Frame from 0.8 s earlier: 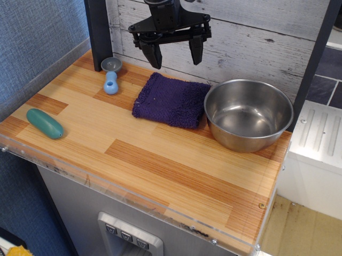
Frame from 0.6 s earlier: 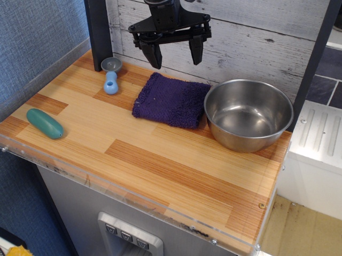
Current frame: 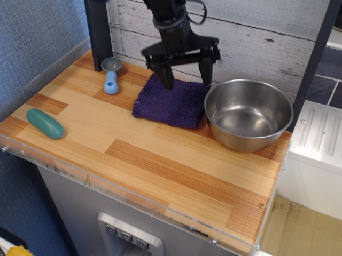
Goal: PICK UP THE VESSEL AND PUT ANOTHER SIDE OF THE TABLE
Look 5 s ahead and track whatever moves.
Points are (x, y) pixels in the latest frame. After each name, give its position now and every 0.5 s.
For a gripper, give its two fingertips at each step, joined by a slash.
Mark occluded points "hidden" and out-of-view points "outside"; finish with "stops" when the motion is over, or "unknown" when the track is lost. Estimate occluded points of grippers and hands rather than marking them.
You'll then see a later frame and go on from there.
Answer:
stainless steel bowl: (248, 115) (248, 115) (248, 115) (248, 114) (244, 114) (243, 101) (240, 95) (232, 113) (212, 143) (200, 161) (197, 164)
black robot gripper: (169, 89)/(207, 85) (185, 104)/(222, 103) (191, 114)/(222, 118) (197, 118)/(213, 122) (197, 116)/(208, 118) (195, 105)/(205, 106) (190, 100)/(200, 101) (181, 115)/(191, 117) (162, 142)/(171, 145) (149, 160)/(160, 163) (142, 163)/(161, 167)

